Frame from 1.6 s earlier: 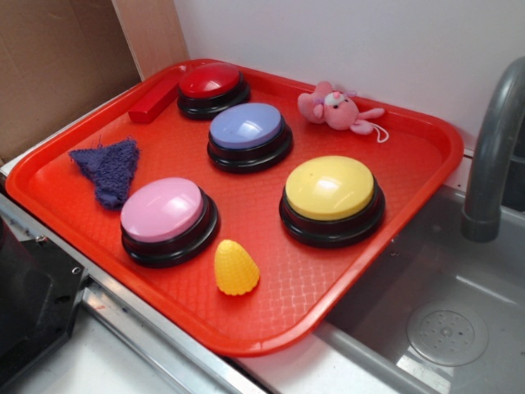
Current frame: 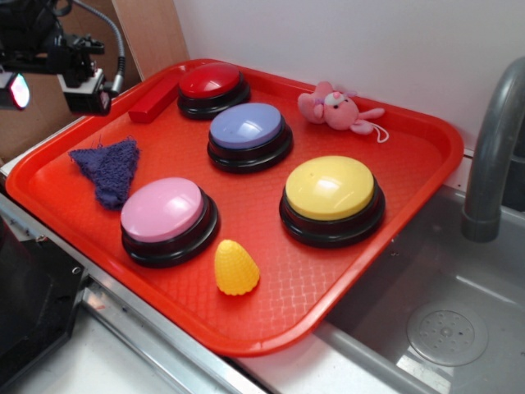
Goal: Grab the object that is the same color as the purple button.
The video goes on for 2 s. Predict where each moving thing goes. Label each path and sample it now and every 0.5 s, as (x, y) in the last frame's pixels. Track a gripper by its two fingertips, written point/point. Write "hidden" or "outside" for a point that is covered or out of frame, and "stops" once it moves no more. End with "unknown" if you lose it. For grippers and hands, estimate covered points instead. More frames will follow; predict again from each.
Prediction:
dark purple cloth: (108, 169) (108, 170) (107, 170) (105, 169) (105, 151)
robot's right gripper: (18, 110)/(85, 113) (52, 153)/(109, 153) (77, 168)/(131, 168) (80, 177)/(126, 178) (102, 168)/(129, 174)

